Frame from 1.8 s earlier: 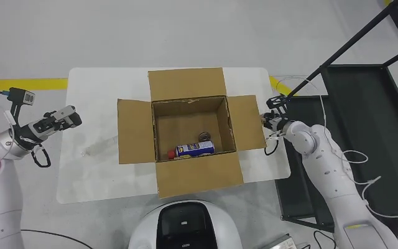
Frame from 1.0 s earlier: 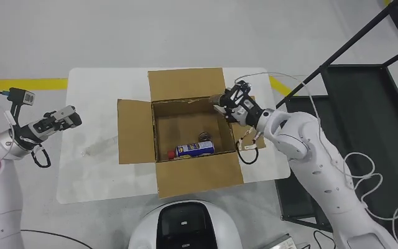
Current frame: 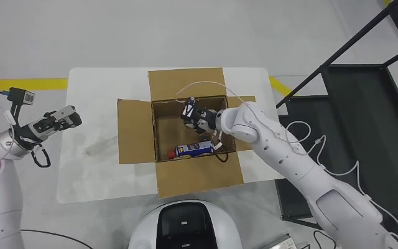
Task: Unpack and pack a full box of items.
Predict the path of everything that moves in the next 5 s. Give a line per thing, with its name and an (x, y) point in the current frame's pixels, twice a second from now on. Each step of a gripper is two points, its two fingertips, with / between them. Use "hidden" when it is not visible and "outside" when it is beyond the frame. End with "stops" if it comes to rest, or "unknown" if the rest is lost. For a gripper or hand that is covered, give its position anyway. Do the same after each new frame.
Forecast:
robot's left gripper: (81, 113)/(72, 108) (81, 113)/(72, 108) (81, 113)/(72, 108) (88, 113)/(78, 106) (113, 114)/(107, 102) (136, 114)/(130, 103) (152, 108)/(150, 100) (166, 113)/(170, 105) (163, 110)/(168, 101) (160, 111)/(165, 101) (165, 111)/(172, 101)
robot's right gripper: (186, 125)/(190, 116) (180, 132)/(183, 123) (176, 140)/(185, 111) (191, 149)/(199, 115) (214, 148)/(224, 119) (215, 145)/(226, 118) (265, 118)/(268, 117) (256, 123)/(254, 128) (235, 139)/(229, 132) (209, 146)/(218, 134) (228, 139)/(233, 131)

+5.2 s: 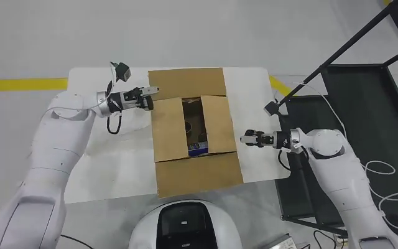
robot's left gripper: (156, 102)/(158, 89) (138, 84)/(136, 71) (138, 85)/(136, 71) (146, 81)/(150, 69) (153, 80)/(159, 65) (154, 73)/(149, 59) (158, 79)/(152, 68) (159, 99)/(155, 93) (155, 113)/(157, 111) (152, 112)/(152, 110) (138, 106)/(130, 103)
robot's right gripper: (241, 140)/(243, 137) (250, 147)/(244, 147) (249, 147)/(244, 148) (244, 153)/(245, 163) (241, 162)/(243, 173) (248, 155)/(241, 173) (235, 168)/(231, 184) (246, 139)/(227, 160) (230, 115)/(220, 132) (222, 114)/(218, 130) (235, 102)/(223, 118)

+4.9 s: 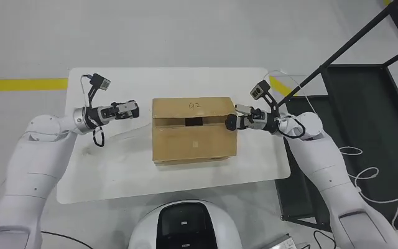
robot's left gripper: (142, 107)/(135, 105) (125, 105)/(115, 102) (123, 106)/(111, 103) (128, 111)/(114, 108) (123, 106)/(114, 102) (123, 127)/(113, 122) (121, 125)/(108, 118) (120, 149)/(101, 142) (118, 147)/(96, 139) (128, 151)/(108, 137) (128, 145)/(108, 130)
robot's right gripper: (238, 106)/(224, 121) (226, 102)/(222, 120) (221, 106)/(222, 122) stops

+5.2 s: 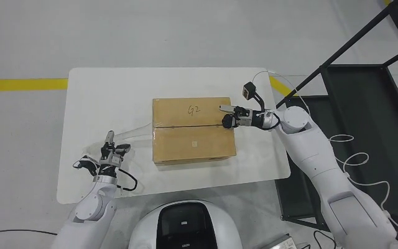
clear tape strip: (118, 137) (120, 131) (123, 125) (128, 119) (139, 117) (149, 115) (159, 120) (169, 125) (174, 125) (180, 126) (185, 126)
robot's left gripper: (125, 143)/(109, 131) (116, 134)/(115, 133) (114, 124)/(114, 124) (135, 116)/(135, 116) (153, 115)/(153, 115) (168, 118)/(168, 118) (177, 125)/(177, 125) (181, 127)/(181, 127) (175, 127)/(192, 125) (185, 125)/(206, 125) (196, 124)/(219, 127)
robot's right gripper: (221, 106)/(222, 121) (221, 106)/(222, 121) (221, 106)/(222, 121) (221, 106)/(222, 121) (221, 106)/(222, 121) (221, 106)/(222, 121) (221, 106)/(222, 121) (221, 106)/(222, 121) (221, 106)/(222, 121) (221, 106)/(222, 121) (241, 106)/(232, 119)

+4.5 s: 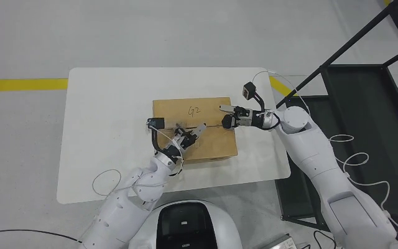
clear tape strip: (180, 126) (185, 126) (189, 126) (193, 126) stops
robot's left gripper: (185, 125)/(206, 125) (196, 124)/(219, 127) (211, 124)/(236, 130) (227, 123)/(252, 132) (214, 117)/(232, 119) (168, 130)/(184, 134) (116, 125)/(119, 119) (98, 126)/(94, 114) (75, 120)/(64, 106) (75, 124)/(60, 110) (82, 130)/(72, 118)
robot's right gripper: (221, 106)/(222, 121) (241, 106)/(232, 119) (269, 111)/(254, 124) (263, 111)/(251, 126) (254, 107)/(245, 122) (242, 98)/(240, 113) (215, 97)/(216, 109) (166, 106)/(175, 116) (143, 117)/(157, 126) (138, 117)/(157, 126) (154, 116)/(172, 127)

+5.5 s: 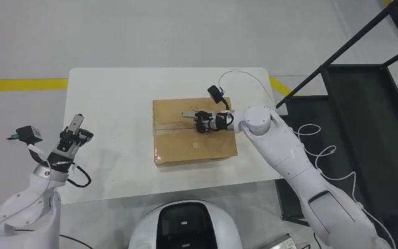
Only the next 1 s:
robot's left gripper: (87, 127)/(80, 116) (94, 125)/(88, 114) (96, 122)/(87, 110)
robot's right gripper: (182, 112)/(197, 127) (222, 108)/(228, 129) (263, 101)/(256, 122)

